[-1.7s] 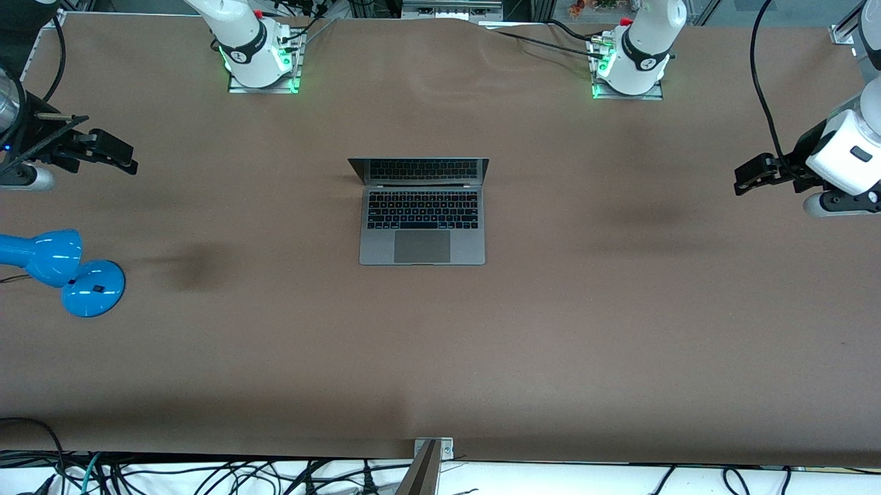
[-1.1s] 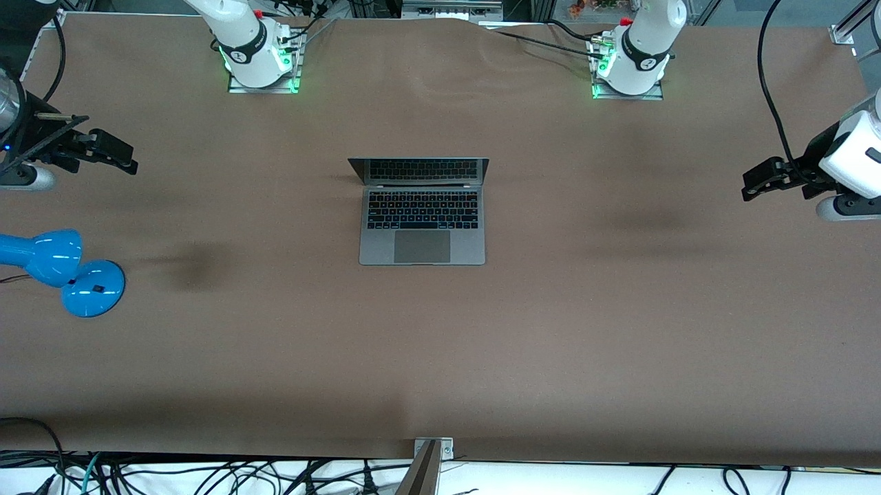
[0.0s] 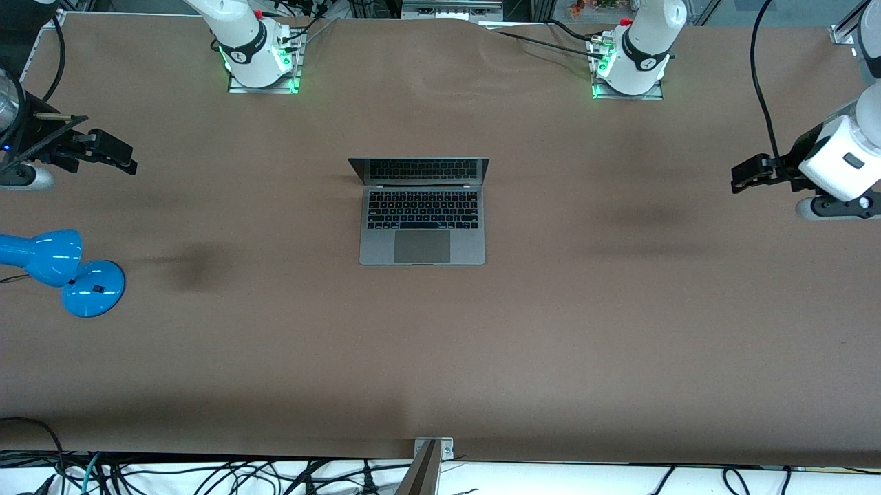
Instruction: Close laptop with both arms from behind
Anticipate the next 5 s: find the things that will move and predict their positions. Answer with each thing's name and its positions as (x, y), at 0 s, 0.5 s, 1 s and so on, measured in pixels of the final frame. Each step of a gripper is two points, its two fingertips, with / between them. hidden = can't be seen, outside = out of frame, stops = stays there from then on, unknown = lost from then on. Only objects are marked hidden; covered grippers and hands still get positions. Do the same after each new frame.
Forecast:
robot's left gripper: (735, 188)/(790, 186) (702, 191)/(755, 192) (692, 182)/(741, 183) (667, 165)/(716, 167) (622, 153)/(669, 160) (562, 143)/(608, 153) (505, 126)/(550, 129) (470, 131)/(508, 129) (473, 129)/(481, 128) (476, 140)/(477, 140) (472, 154)/(472, 154)
robot's right gripper: (79, 168)/(132, 170) (78, 168)/(132, 170) (79, 168)/(132, 170) (79, 168)/(132, 170) (82, 167)/(135, 169) (137, 156)/(189, 151) (206, 143)/(253, 130) (256, 134)/(299, 119) (314, 129)/(354, 121) (350, 118)/(359, 117) (365, 135)/(365, 135)

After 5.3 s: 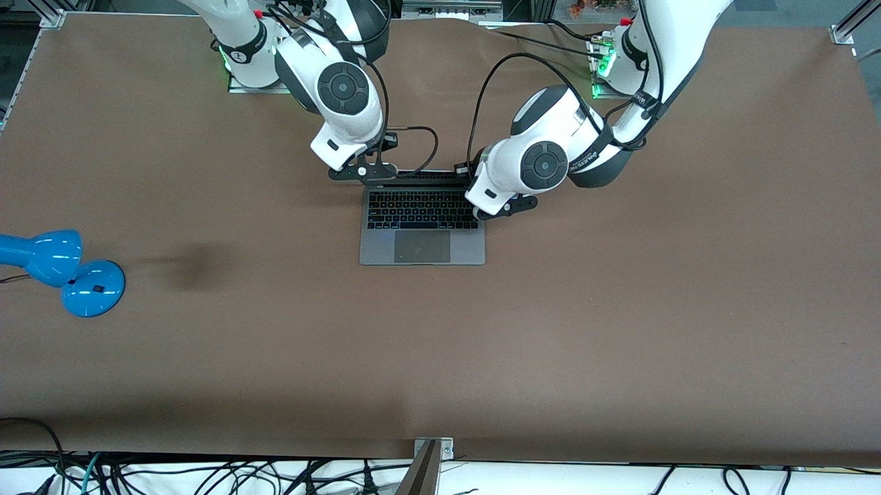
robot's left gripper: (471, 165)/(471, 165) (471, 175)/(471, 174) (475, 185)/(476, 184) (476, 205)/(476, 205) (475, 223)/(475, 223) (473, 228)/(474, 228) (471, 233)/(481, 229) (465, 244)/(497, 233) (498, 236)/(535, 227) (569, 225)/(611, 221) (666, 201)/(712, 198)
robot's right gripper: (368, 152)/(368, 152) (370, 182)/(370, 182) (368, 204)/(368, 204) (371, 227)/(372, 227) (366, 244)/(367, 244) (371, 248)/(372, 248) (334, 261)/(357, 263) (255, 252)/(299, 255) (159, 258)/(205, 257) (63, 222)/(118, 222) (28, 160)/(89, 161)

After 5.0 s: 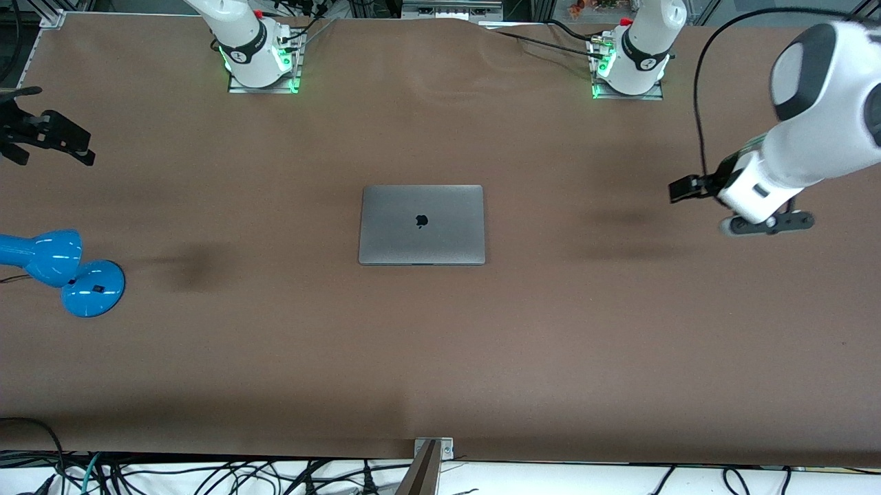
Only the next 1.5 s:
robot's left gripper: (670, 199)/(717, 195) (708, 164)/(756, 161) (726, 144)/(783, 142) (713, 179)/(769, 181)
robot's right gripper: (30, 160)/(91, 161) (52, 170)/(110, 170) (64, 169)/(120, 172) (67, 170)/(122, 173)

